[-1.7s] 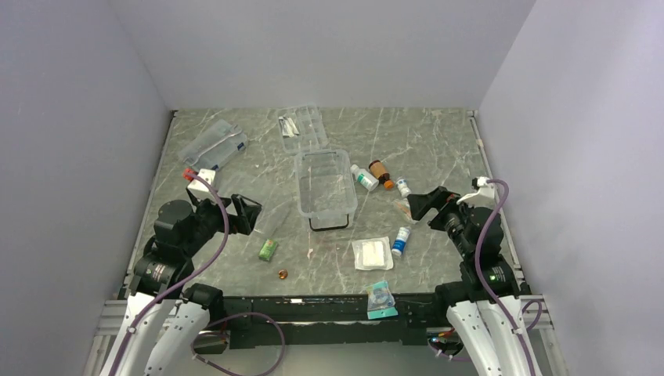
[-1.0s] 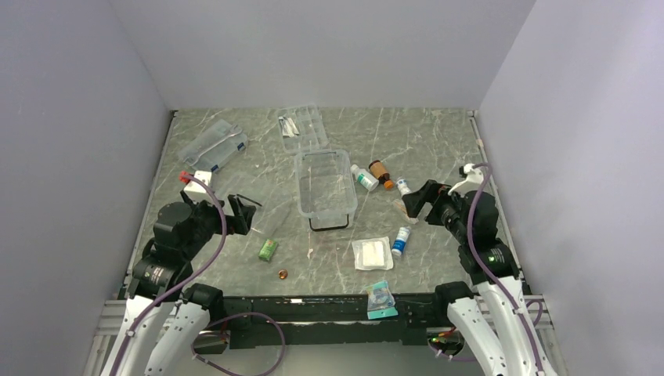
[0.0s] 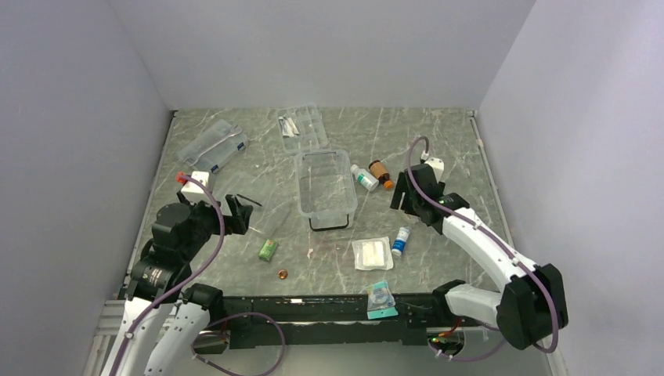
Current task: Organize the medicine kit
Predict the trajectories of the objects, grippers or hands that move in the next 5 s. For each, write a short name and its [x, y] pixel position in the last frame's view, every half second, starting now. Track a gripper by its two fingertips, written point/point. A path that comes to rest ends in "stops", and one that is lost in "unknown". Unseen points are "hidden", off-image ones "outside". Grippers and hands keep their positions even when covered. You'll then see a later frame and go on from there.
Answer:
clear packet of adhesive bandages: [407, 212] [409, 214] [412, 216] [396, 201] [363, 181] [339, 178] hidden hidden hidden hidden [333, 207]
robot's right gripper: [398, 201]/[421, 206] [399, 202]/[409, 204] [403, 209]/[403, 209] [400, 186]/[400, 186] [367, 158]/[367, 158] [336, 166]/[336, 166] [336, 178]/[336, 178] [334, 199]/[334, 199] [315, 206]/[323, 204] [306, 185]/[327, 180] [361, 152]/[382, 153]

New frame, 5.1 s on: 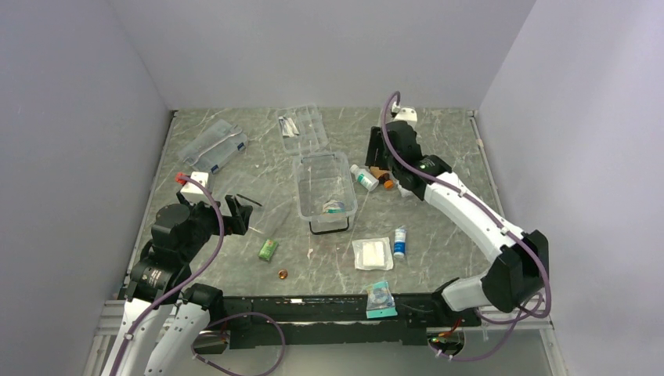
brown bottle with orange cap: [381, 173] [381, 173] [381, 173] [380, 174] [379, 176] [380, 176] [381, 177] [382, 177] [373, 163] [347, 157] [331, 171]
robot's right gripper: [371, 153]/[392, 155] [377, 166]/[396, 166] [372, 165]/[389, 164] [373, 169]/[388, 168] [375, 168]/[383, 168] [376, 168]/[385, 167] [374, 174]/[385, 174] [373, 174]/[383, 173] [373, 158]/[384, 157] [337, 150]/[349, 148] [324, 167]/[335, 166]

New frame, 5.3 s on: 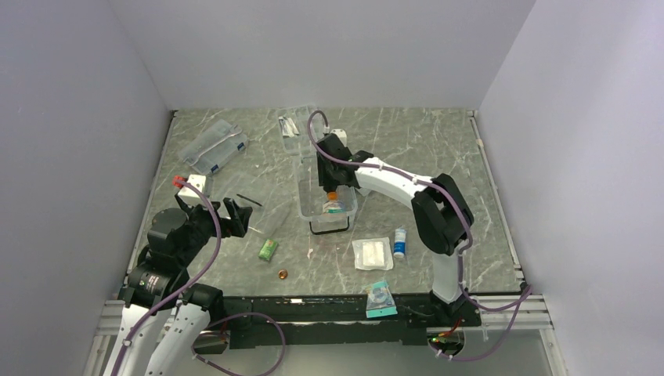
white bottle with green label: [360, 182] [360, 182] [360, 182] [360, 182] [360, 182] [360, 182] [360, 182] [360, 182] [362, 182] [366, 166] [351, 154]
robot's right gripper: [324, 180]/[335, 179] [324, 183]/[335, 182] [322, 180]/[336, 179] [321, 153]/[339, 151] [363, 137]/[385, 135] [372, 169]/[391, 166] [358, 182]/[375, 179] [354, 181]/[370, 177] [359, 182]/[365, 180] [367, 167]/[375, 166] [347, 158]/[355, 155]

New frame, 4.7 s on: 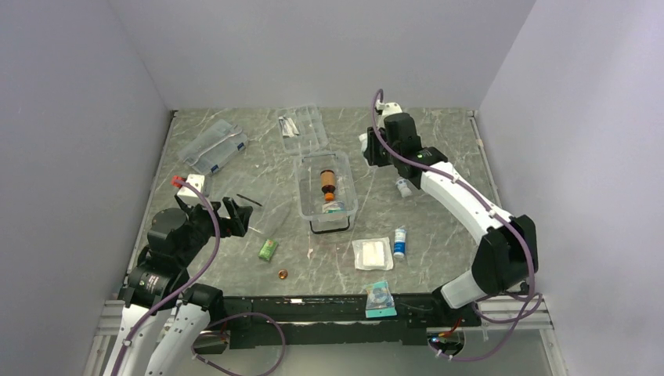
white bottle with green label: [369, 152] [334, 157] [321, 168] [319, 181] [313, 185] [312, 191] stops
robot's right gripper: [367, 154]/[375, 153] [334, 162]/[342, 160] [318, 170]/[326, 170] [317, 182]/[324, 183] [310, 185]/[318, 186] [305, 183]/[320, 184] [308, 160]/[326, 160] [349, 163]/[370, 163] [380, 213]/[403, 216] [391, 230]/[411, 235] [396, 234]/[410, 239]

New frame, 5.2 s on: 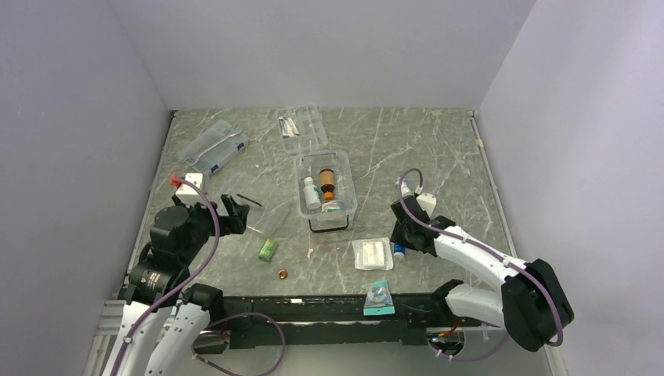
blue and white tube: [399, 244] [399, 233] [386, 193] [350, 171] [333, 171] [333, 177] [340, 182] stops
robot's right gripper: [397, 237]/[406, 240] [403, 232]/[403, 233] [391, 187]/[392, 187] [346, 163]/[346, 163] [329, 165]/[329, 165] [332, 169]/[333, 169] [333, 174]/[344, 173] [331, 162]/[346, 162] [355, 142]/[374, 142] [385, 172]/[402, 173] [397, 177]/[413, 179]

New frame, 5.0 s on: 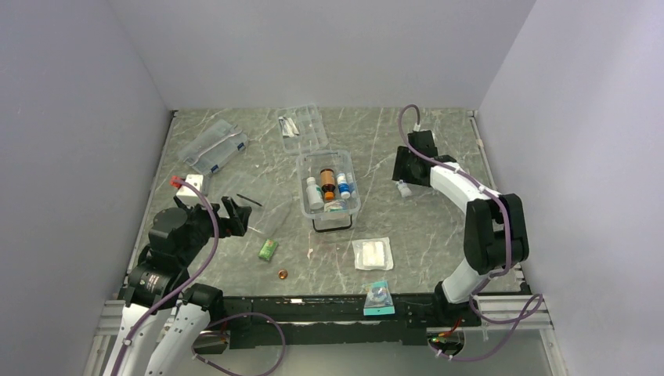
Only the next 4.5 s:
small white wrapped roll: [404, 187] [404, 187] [402, 187] [399, 177] [365, 152] [332, 169] [317, 170] [317, 174] [318, 178] hidden
robot's right gripper: [397, 177]/[413, 180] [393, 186]/[411, 189] [400, 189]/[403, 190] [394, 181]/[396, 181] [363, 156]/[365, 156] [333, 171]/[335, 170] [317, 173]/[319, 173] [316, 181]/[324, 179] [313, 167]/[330, 163] [304, 171]/[322, 163]

